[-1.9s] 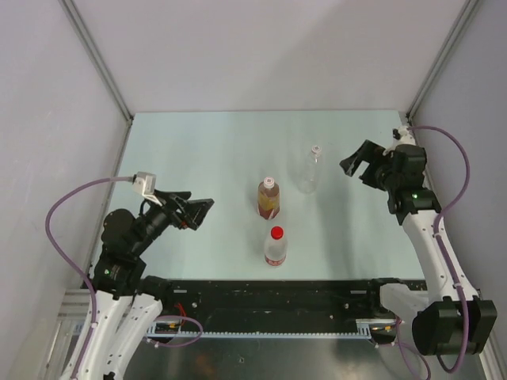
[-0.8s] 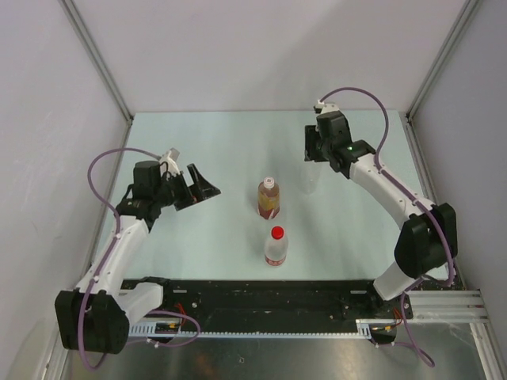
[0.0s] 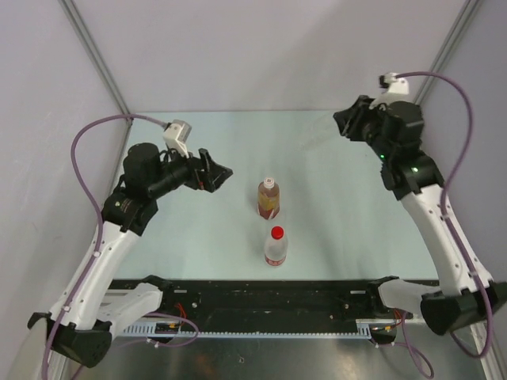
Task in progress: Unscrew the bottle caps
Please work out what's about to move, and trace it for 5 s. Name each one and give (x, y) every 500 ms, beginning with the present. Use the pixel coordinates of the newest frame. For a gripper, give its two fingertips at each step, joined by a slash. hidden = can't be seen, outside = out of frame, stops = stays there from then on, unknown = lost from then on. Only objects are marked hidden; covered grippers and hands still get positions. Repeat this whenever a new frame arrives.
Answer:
clear plastic bottle: (317, 135) (270, 156) (257, 169) (247, 177) (242, 175) (240, 174) (241, 177) (240, 178) (240, 179) (239, 181) (244, 186)
white bottle cap: hidden hidden hidden hidden hidden (257, 153) (257, 157) (258, 158) (258, 159) (258, 159) (263, 162)
robot's left gripper: (209, 163)/(231, 171) (226, 159)/(247, 180) (233, 177)/(249, 202) (239, 192)/(247, 204) (227, 195)/(238, 206) (216, 194)/(229, 205) (214, 194)/(228, 205) (214, 194)/(227, 205) (214, 195)/(227, 206) (213, 196)/(226, 207) (222, 201)/(235, 213)
robot's right gripper: (336, 115)/(345, 115) (295, 131)/(300, 129) (266, 150)/(270, 148) (264, 152)/(267, 150) (265, 147)/(279, 143) (260, 150)/(274, 151) (257, 156)/(263, 158) (257, 157)/(261, 159) (255, 157)/(261, 160) (258, 159)/(260, 160) (262, 162)/(263, 161)

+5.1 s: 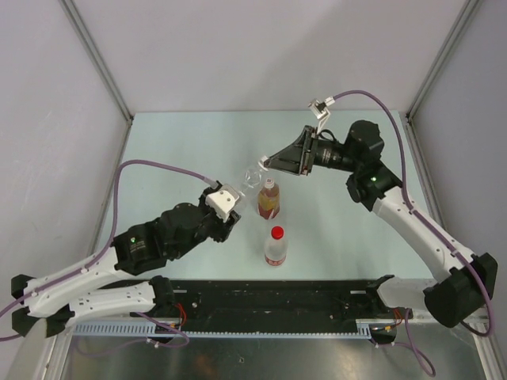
clear plastic bottle: (245, 188) (253, 203) (262, 221) (251, 200) (240, 180) (235, 180) (241, 189) (242, 191) (242, 189) (245, 192) (256, 211)
white bottle cap: (265, 163) (276, 174) (289, 192) (270, 165) (255, 150) (250, 157) (257, 171) (257, 173) (257, 171) (263, 170) (279, 183)
robot's left gripper: (228, 204)/(241, 216) (248, 219)/(255, 235) (264, 238)/(263, 257) (253, 214)/(258, 231) (233, 199)/(245, 211) (217, 202)/(231, 212) (216, 209)/(229, 220) (216, 210)/(229, 221) (216, 210)/(229, 221) (230, 210)/(243, 221) (253, 225)/(260, 241)
robot's right gripper: (265, 163)/(266, 161) (277, 175)/(275, 169) (288, 194)/(285, 185) (286, 190)/(281, 158) (281, 160)/(287, 144) (267, 156)/(276, 155) (256, 167)/(265, 170) (253, 171)/(260, 173) (255, 170)/(258, 171) (260, 164)/(262, 162) (275, 180)/(274, 173)

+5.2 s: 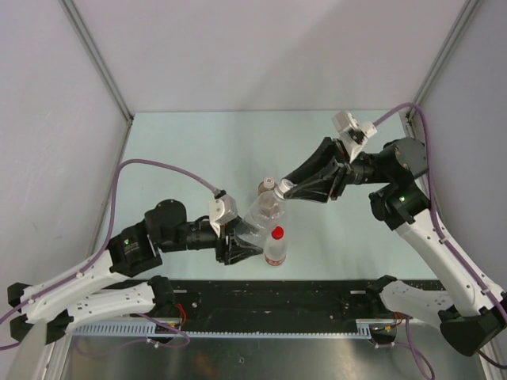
clear plastic bottle: (261, 218) (265, 226) (261, 220) (258, 220) (256, 219) (251, 211) (240, 199) (238, 197) (238, 197) (244, 200) (250, 203)
white bottle cap: (284, 188) (291, 198) (285, 192) (289, 181) (297, 163) (303, 146) hidden hidden (311, 194) stops
robot's left gripper: (260, 233)/(264, 251) (268, 243)/(268, 261) (261, 230)/(265, 248) (257, 227)/(262, 245) (254, 234)/(258, 252) (245, 222)/(251, 238) (235, 213)/(245, 227) (233, 211)/(244, 224) (232, 212)/(243, 225) (235, 213)/(246, 226) (242, 216)/(251, 230)
robot's right gripper: (283, 191)/(281, 182) (291, 204)/(287, 193) (284, 192)/(282, 183) (285, 191)/(282, 182) (297, 172)/(296, 163) (301, 145)/(304, 141) (307, 182)/(313, 182) (309, 206)/(323, 207) (305, 198)/(328, 201) (304, 176)/(323, 174) (279, 173)/(285, 160)

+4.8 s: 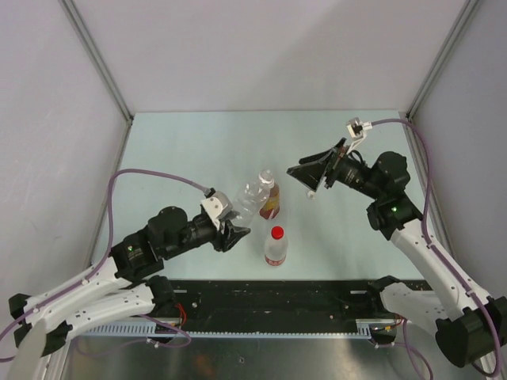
clear plastic bottle: (249, 203) (253, 205) (254, 206) (255, 204) (267, 190) (310, 175) (338, 183) (343, 198) stops
robot's left gripper: (240, 215)/(250, 229) (245, 219)/(254, 233) (246, 220)/(254, 234) (242, 211)/(258, 237) (231, 203)/(251, 228) (234, 204)/(254, 228) (236, 205)/(256, 229) (239, 207)/(259, 231) stops
robot's right gripper: (288, 169)/(299, 160) (266, 181)/(267, 166) (259, 183)/(260, 177) (260, 182)/(261, 177) (272, 157)/(278, 153) (322, 137)/(330, 136) (350, 153)/(359, 155) (355, 170)/(363, 173) (346, 171)/(363, 175) (340, 163)/(365, 169) (314, 164)/(341, 160)

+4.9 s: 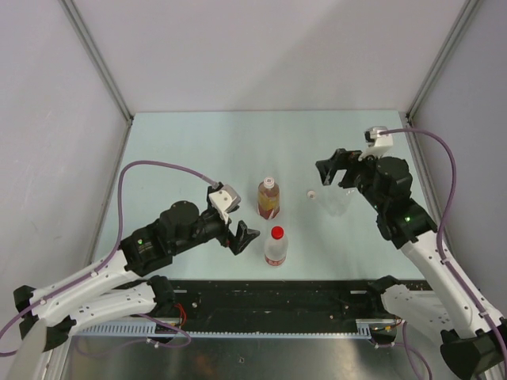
clear bottle with red label: (276, 248) (276, 248) (276, 248) (276, 247) (275, 234) (272, 218) (273, 216) (271, 213) (269, 208) (264, 197) (261, 191)
red bottle cap: (277, 233) (277, 233) hidden hidden hidden (296, 186) (299, 186) (298, 184) (295, 181) (286, 173) (281, 164)
robot's left gripper: (240, 208)/(259, 231) (239, 208)/(259, 230) (232, 206)/(256, 223) (232, 207)/(255, 223) (230, 206)/(254, 223) (231, 205)/(252, 227) (251, 217)/(267, 242) (261, 228)/(268, 242) (256, 222)/(264, 236) (244, 216)/(256, 228) (234, 207)/(249, 217)
robot's right gripper: (317, 162)/(345, 160) (283, 203)/(301, 182) (260, 247)/(278, 222) (271, 229)/(277, 223) (276, 217)/(283, 210) (289, 191)/(293, 186) (295, 187)/(296, 181) (296, 187)/(297, 182) (297, 181)/(304, 167) (302, 158)/(314, 152) (287, 156)/(302, 157)

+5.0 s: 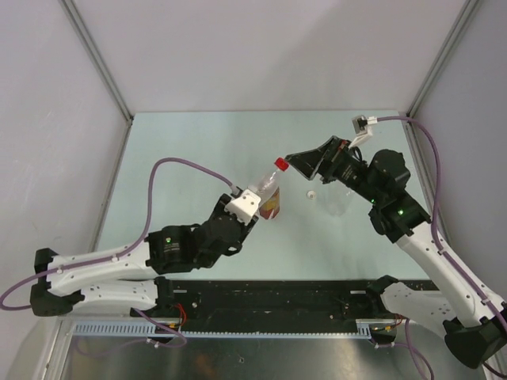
clear bottle with red label: (261, 191) (260, 188) (260, 188) (260, 188) (260, 189) (262, 191) (265, 195) (267, 205) (271, 224) (274, 239) (272, 234)
red bottle cap: (281, 164) (282, 163) hidden (283, 164) (284, 165) (286, 167) (288, 168) (291, 173) (297, 191) (300, 206) (298, 203)
robot's left gripper: (234, 207)/(249, 217) (230, 203)/(245, 212) (230, 203)/(246, 213) (230, 203)/(246, 213) (231, 203)/(246, 213) (233, 205)/(248, 215) (240, 209)/(255, 220) (254, 219)/(265, 233) (267, 238)/(272, 256) (274, 257)/(273, 276) (267, 244)/(268, 264)
robot's right gripper: (287, 156)/(301, 157) (278, 159)/(292, 159) (277, 160)/(285, 161) (278, 154)/(286, 156) (276, 156)/(283, 158) (282, 159)/(287, 160) (283, 160)/(287, 160) (285, 169)/(287, 164) (289, 190)/(287, 180) (292, 206)/(289, 194) (295, 205)/(286, 174)

